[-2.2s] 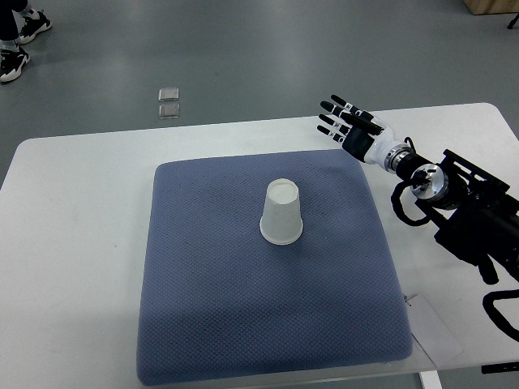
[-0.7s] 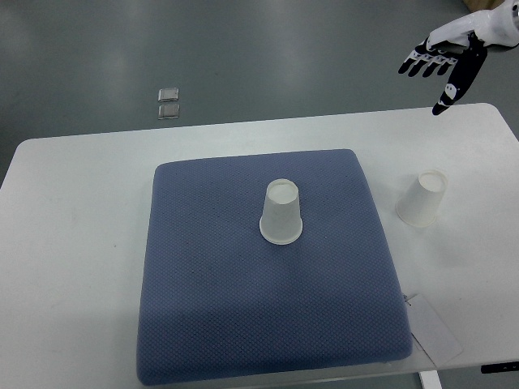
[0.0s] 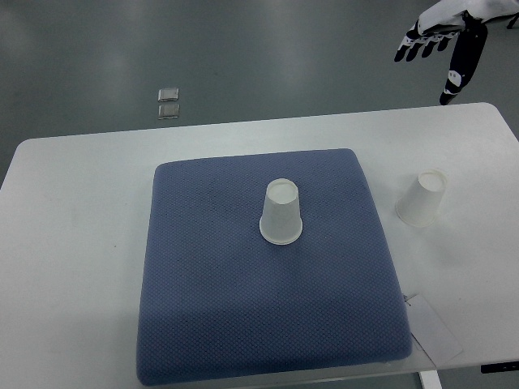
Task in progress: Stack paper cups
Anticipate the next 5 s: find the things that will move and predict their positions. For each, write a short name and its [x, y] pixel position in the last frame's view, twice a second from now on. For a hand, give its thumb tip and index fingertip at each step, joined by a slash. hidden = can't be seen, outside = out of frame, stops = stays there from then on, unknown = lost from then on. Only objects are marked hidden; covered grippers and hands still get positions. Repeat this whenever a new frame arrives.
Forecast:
white paper cup: [422, 199] [422, 199] [422, 199] [422, 199] [422, 199] [422, 199] [422, 199] [426, 164] [432, 96] [407, 74] [357, 97]
black and white robot hand: [443, 103]/[396, 60] [458, 154]/[414, 116] [460, 182]/[423, 146] [451, 188]/[422, 152] [443, 194]/[418, 159] [439, 200]/[418, 170] [438, 200]/[419, 175] [445, 161]/[422, 137] [455, 91]/[426, 67] [431, 68]/[398, 45] [378, 89]/[343, 68]

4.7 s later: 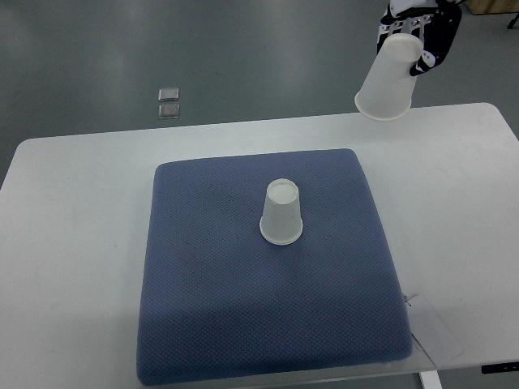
white paper cup: [388, 79] [335, 109] [289, 133] [268, 150] [269, 152] [276, 156] [284, 164] [288, 165] [291, 162] [287, 168] [285, 173]
black and white robot hand: [412, 73]/[378, 50] [355, 101]/[319, 81] [306, 125]/[269, 106] [285, 142]/[248, 124] [285, 145]/[251, 127] [292, 150]/[259, 131] [301, 157]/[269, 138] [304, 158]/[273, 139] [308, 156]/[277, 136] [305, 161]/[274, 142] [303, 166]/[273, 147]

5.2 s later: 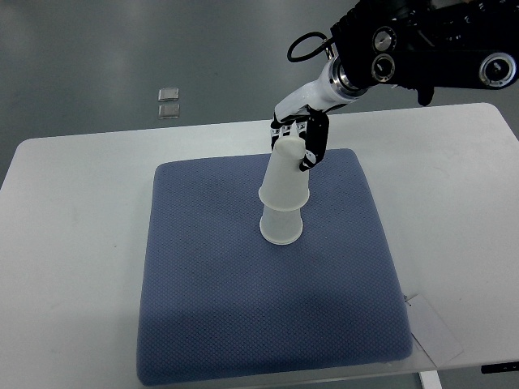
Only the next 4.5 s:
white paper cup: [285, 175] [284, 178] [284, 182] [283, 188] [282, 193] [281, 201] [281, 213] stops
black and white robot hand: [302, 169]/[272, 149] [301, 172]/[272, 152] [301, 177]/[272, 156] [299, 183]/[272, 163] [298, 187]/[271, 167] [302, 190]/[268, 164] [299, 178]/[261, 139] [290, 114]/[277, 76] [334, 74]/[333, 48] [372, 83]/[361, 58]

